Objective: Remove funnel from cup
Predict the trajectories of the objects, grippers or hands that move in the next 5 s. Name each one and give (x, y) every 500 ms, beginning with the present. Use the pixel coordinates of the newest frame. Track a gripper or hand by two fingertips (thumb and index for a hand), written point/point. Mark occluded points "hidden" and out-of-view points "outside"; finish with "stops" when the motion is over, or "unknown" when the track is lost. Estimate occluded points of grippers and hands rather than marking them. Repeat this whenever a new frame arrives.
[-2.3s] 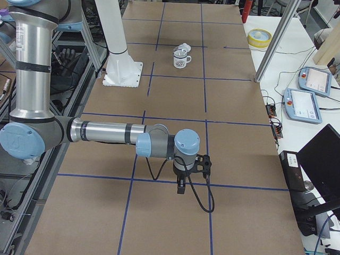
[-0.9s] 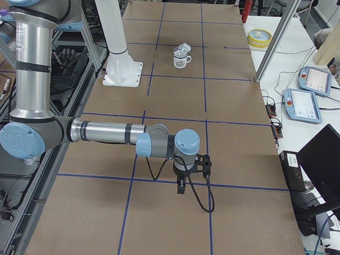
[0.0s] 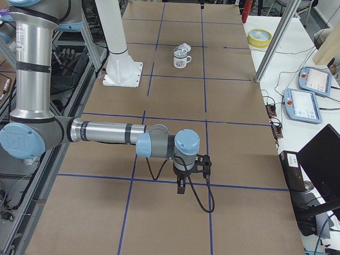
clear funnel: (180, 54) (180, 54) (180, 54) (180, 54) (180, 54) (180, 54) (180, 53) (180, 51) (185, 44) (190, 36) (197, 32)
robot's left gripper: (199, 11)/(198, 17) (191, 25)/(190, 31) (182, 40)/(183, 47) (179, 50)/(180, 56) (178, 54)/(179, 59) (178, 56)/(178, 60) (178, 58)/(178, 60) (178, 58)/(178, 58) (177, 53)/(177, 53) (184, 34)/(184, 34) (202, 34)/(202, 34)

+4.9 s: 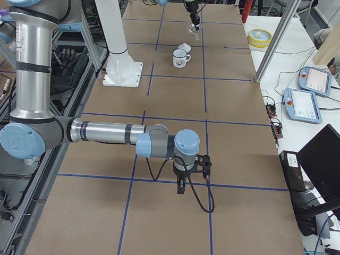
clear funnel: (194, 30) (205, 36) (216, 42) (219, 47) (218, 51) stops
robot's left gripper: (195, 32)/(195, 32) (213, 38)/(213, 38) (223, 41)/(223, 41) (225, 43)/(226, 43) (221, 48)/(221, 47) (219, 50)/(220, 49) (215, 50)/(221, 48) (202, 46)/(208, 46) (192, 42)/(196, 46) (189, 42)/(190, 47) (188, 42)/(189, 48)

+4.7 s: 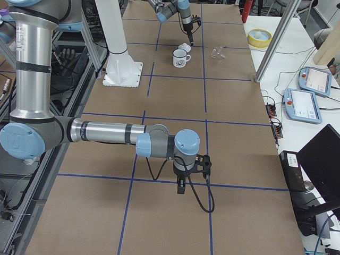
white lid with knob: (184, 48) (184, 48) (184, 48) (184, 48) (184, 48) (184, 48) (185, 41) (187, 35) (184, 42) (182, 48) (181, 50)
human hand: outside outside outside outside outside (83, 104)/(80, 113) (65, 148)/(62, 158) (47, 193)/(44, 202) outside outside outside
robot's left gripper: (189, 42)/(190, 48) (187, 42)/(188, 48) (186, 42)/(186, 48) (184, 43)/(185, 49) (184, 44)/(185, 48) (184, 46)/(184, 48) (182, 41)/(182, 43) (187, 31)/(187, 33) (184, 39)/(185, 41) (182, 47)/(183, 49) (181, 47)/(182, 50)

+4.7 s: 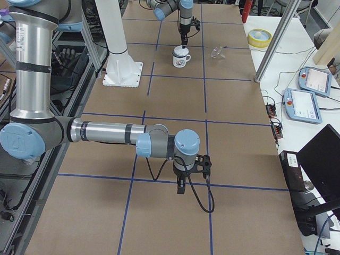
robot's left gripper: (182, 47)/(182, 50) (181, 47)/(182, 50) (181, 47)/(181, 50) (180, 48)/(180, 51) (179, 48)/(180, 51) (179, 44)/(181, 51) (179, 43)/(180, 50) (181, 49)/(183, 54) (181, 52)/(184, 57) (181, 54)/(183, 59) (180, 55)/(182, 60)

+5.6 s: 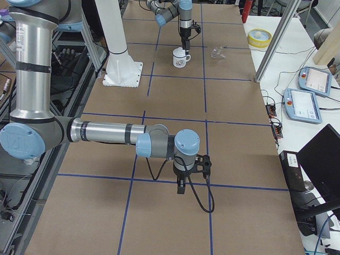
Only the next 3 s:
robot's left gripper: (183, 51)/(185, 56) (194, 31)/(195, 36) (205, 10)/(203, 16) outside/(200, 3) outside/(190, 1) stops

